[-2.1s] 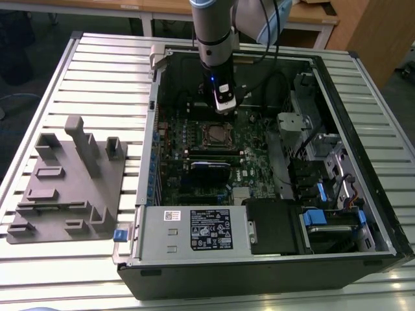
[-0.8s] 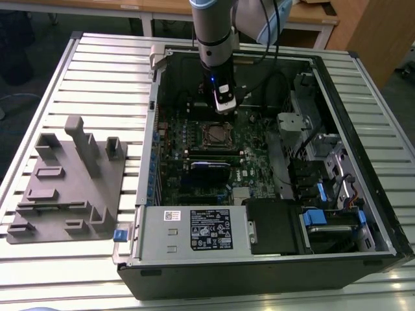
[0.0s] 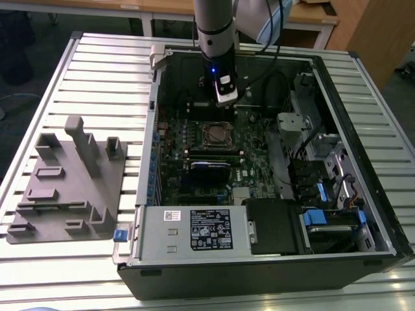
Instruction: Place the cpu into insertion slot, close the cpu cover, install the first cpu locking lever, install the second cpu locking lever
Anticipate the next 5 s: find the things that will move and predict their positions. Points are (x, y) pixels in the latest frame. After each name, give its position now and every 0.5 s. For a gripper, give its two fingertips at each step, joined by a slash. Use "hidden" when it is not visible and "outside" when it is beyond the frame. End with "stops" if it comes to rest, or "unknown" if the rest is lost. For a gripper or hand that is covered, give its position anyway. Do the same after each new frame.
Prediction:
gripper: (217, 120)/(217, 120) (218, 117)/(217, 117) (218, 118)/(217, 118) (218, 121)/(218, 121) (218, 124)/(218, 124) (216, 124)/(216, 124) (209, 126)/(208, 126) stops

